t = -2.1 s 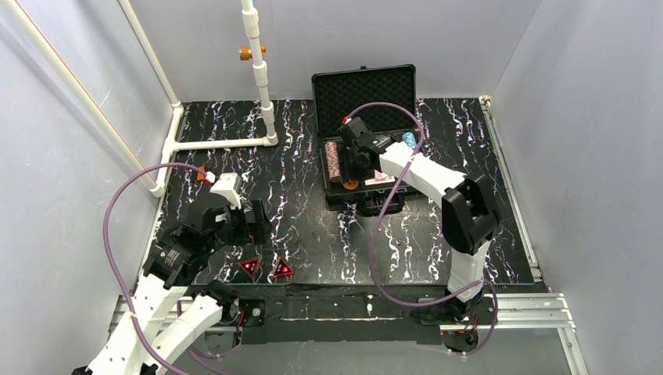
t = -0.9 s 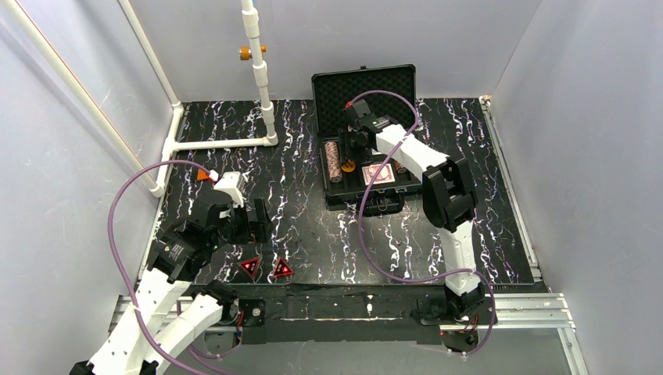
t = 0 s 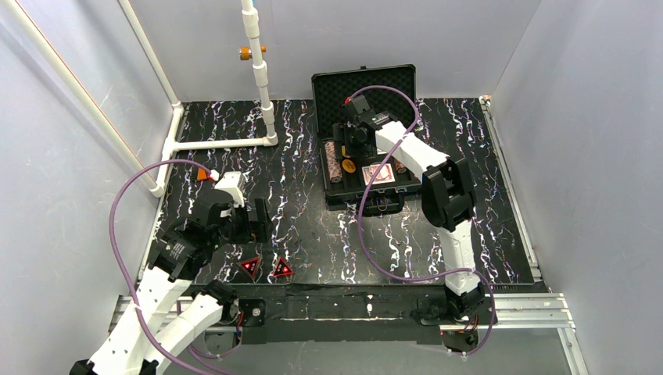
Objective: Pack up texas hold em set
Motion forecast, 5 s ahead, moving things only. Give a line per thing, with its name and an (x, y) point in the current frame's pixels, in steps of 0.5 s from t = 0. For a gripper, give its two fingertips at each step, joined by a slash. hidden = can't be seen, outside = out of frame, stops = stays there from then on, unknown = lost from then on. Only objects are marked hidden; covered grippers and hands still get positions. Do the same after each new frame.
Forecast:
left gripper: (264, 240)/(248, 242) (264, 240)/(248, 242) (262, 240)/(245, 243) (269, 245)/(252, 250) (284, 253)/(270, 260) (298, 261)/(286, 269) (306, 267)/(292, 274) (302, 271)/(286, 278) (300, 271)/(284, 278) (297, 270)/(281, 278) (293, 268)/(278, 276)
right gripper: (338, 154)/(355, 155) (348, 153)/(366, 154) (365, 175)/(383, 176) (374, 200)/(393, 200) (377, 215)/(396, 215) (379, 228)/(398, 228) (377, 231)/(397, 231) stops

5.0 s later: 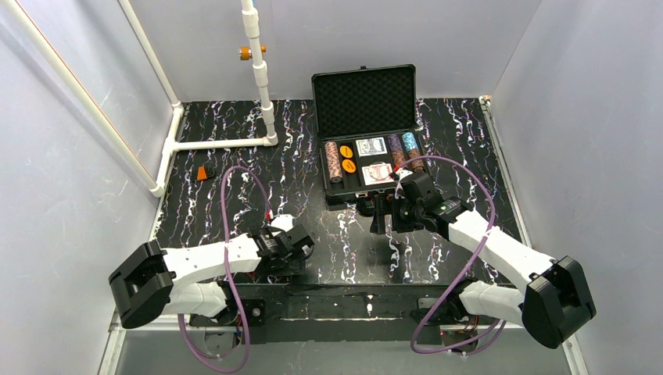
red and black triangular marker: (282, 269) (282, 269) (282, 269) (282, 269) hidden (340, 213) (351, 189) (358, 163) (365, 152) (370, 147) (371, 145)
left gripper: (293, 268)/(278, 276) (291, 268)/(277, 275) (290, 267)/(277, 275) (289, 267)/(277, 274) (319, 243)/(305, 247) (347, 219)/(331, 221) (362, 187)/(346, 190) (368, 160)/(352, 164) (373, 147)/(358, 153) (378, 141)/(362, 149) (379, 140)/(364, 148)
right gripper: (374, 232)/(395, 232) (374, 232)/(394, 232) (373, 233)/(394, 232) (373, 233)/(394, 232) (387, 204)/(407, 206) (404, 192)/(426, 198) (416, 193)/(438, 201) (417, 194)/(440, 203) (415, 195)/(438, 204) stops

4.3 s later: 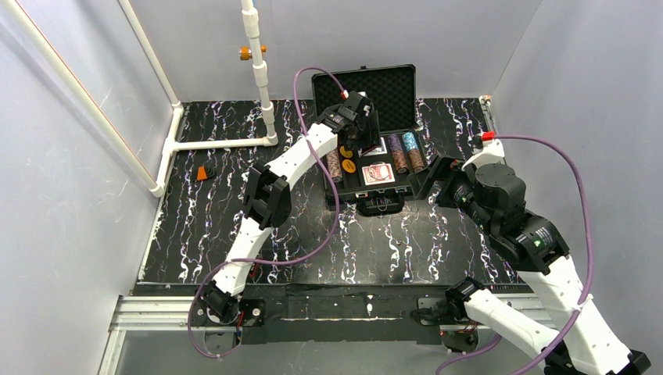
left gripper: (377, 142)/(362, 149) (378, 141)/(363, 148) (379, 140)/(365, 147) (381, 138)/(364, 146) (383, 136)/(361, 144) (377, 133)/(355, 139) (351, 148)/(330, 151) (320, 178)/(301, 184) (297, 211)/(278, 221) (274, 244)/(256, 258) (269, 254)/(250, 271)
right gripper: (413, 196)/(437, 205) (413, 198)/(436, 208) (413, 201)/(436, 210) (412, 203)/(435, 212) (412, 203)/(435, 212) (410, 203)/(433, 212) (404, 202)/(427, 210) (397, 203)/(421, 210) (393, 207)/(416, 213) (388, 211)/(411, 216) (387, 213)/(410, 219)

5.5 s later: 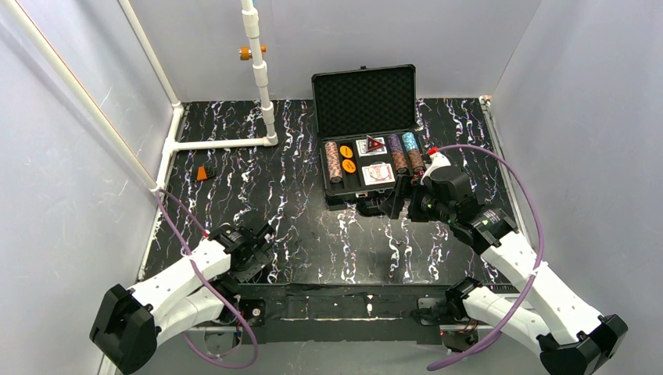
red and black triangular marker: hidden hidden hidden hidden (251, 268) (251, 268) (251, 268) (253, 267) (262, 259) (274, 254) (286, 248)
left gripper: (268, 263)/(248, 280) (268, 264)/(248, 281) (271, 263)/(250, 280) (271, 261)/(251, 278) (265, 259)/(247, 274) (262, 260)/(246, 273) (260, 261)/(246, 273) (261, 260)/(248, 271) (271, 253)/(257, 262) (284, 250)/(269, 256) (296, 245)/(280, 249)

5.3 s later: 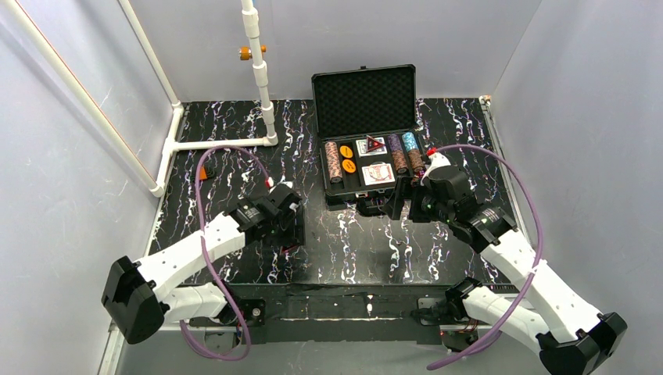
red and black triangular marker: (290, 244) (309, 212) (337, 187) (361, 173) (368, 169) (374, 167) (378, 166) stops
left gripper: (300, 241)/(284, 244) (319, 209)/(303, 211) (347, 182)/(330, 186) (371, 167)/(354, 172) (378, 163)/(362, 169) (382, 161)/(367, 167) (387, 160)/(371, 166) (389, 160)/(373, 166) (390, 160)/(374, 166) (391, 159)/(373, 166) (391, 158)/(368, 165)
right gripper: (388, 215)/(411, 221) (395, 199)/(418, 204) (404, 197)/(427, 203) (409, 201)/(431, 208) (409, 204)/(432, 211) (408, 206)/(431, 212) stops

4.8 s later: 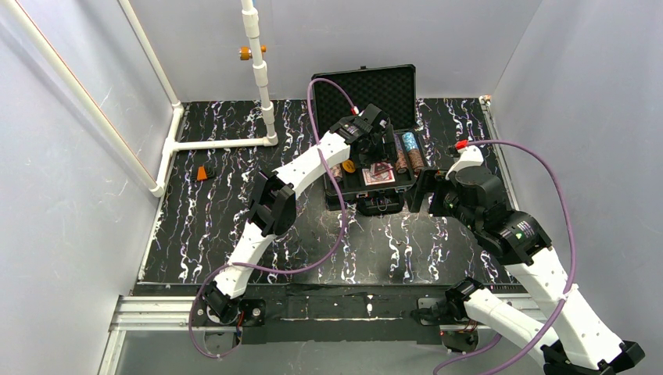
left gripper: (394, 159)/(371, 166) (387, 157)/(364, 164) (328, 187)/(307, 191) (278, 221)/(258, 222) (265, 243)/(245, 245) stops
right gripper: (409, 209)/(432, 215) (409, 209)/(432, 214) (404, 198)/(425, 203) (393, 179)/(414, 184) (375, 150)/(396, 157) (367, 130)/(387, 139) (368, 113)/(386, 122) (372, 96)/(387, 104) (371, 79)/(385, 90) (373, 70)/(384, 82) (378, 68)/(387, 79)

